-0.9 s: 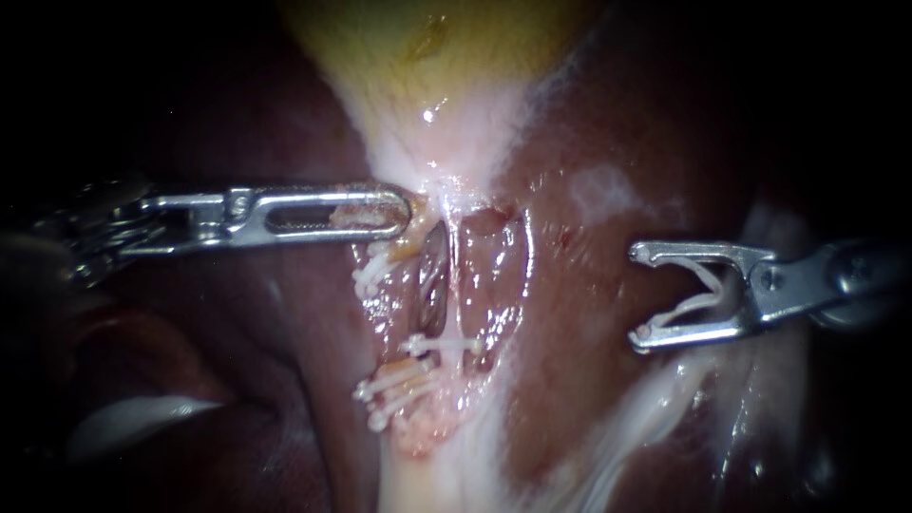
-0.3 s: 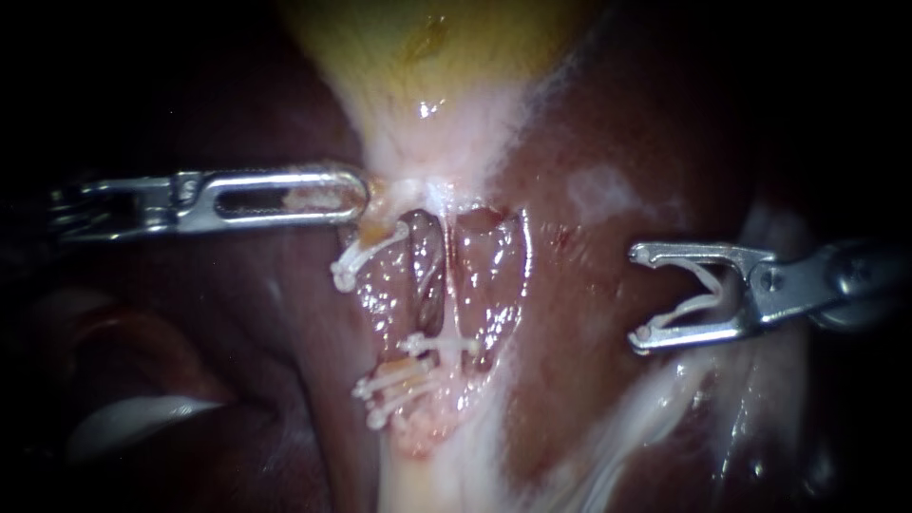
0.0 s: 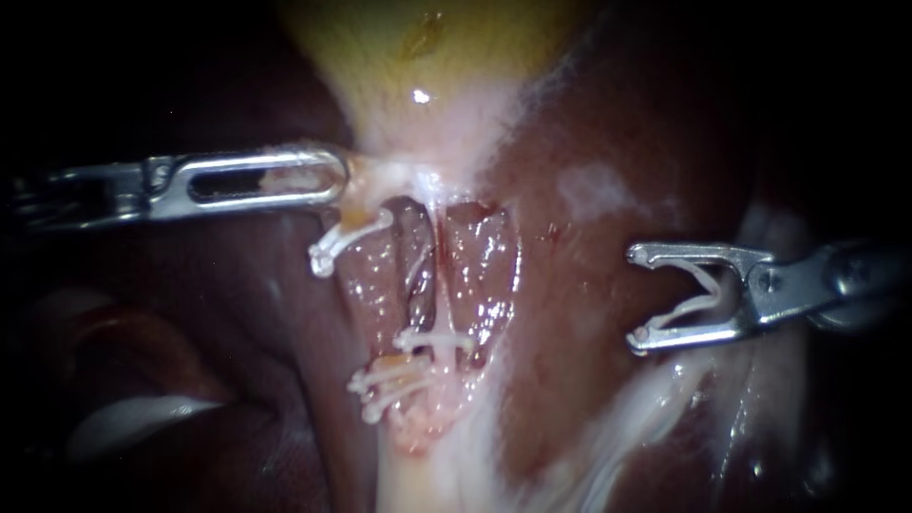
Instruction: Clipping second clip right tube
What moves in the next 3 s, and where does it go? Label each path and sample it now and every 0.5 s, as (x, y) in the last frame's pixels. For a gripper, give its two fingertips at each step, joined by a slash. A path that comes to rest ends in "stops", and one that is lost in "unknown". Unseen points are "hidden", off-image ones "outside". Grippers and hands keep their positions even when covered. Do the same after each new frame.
white V-shaped surgical clip: (680, 296) (644, 301) (544, 312) (486, 306) (453, 314) (433, 330) (422, 346)
right gripper: (631, 252)/(631, 341) (597, 256)/(593, 345) (503, 278)/(492, 353) (452, 274)/(435, 344) (420, 286)/(403, 351) (396, 306)/(387, 367) (379, 326)/(376, 383)

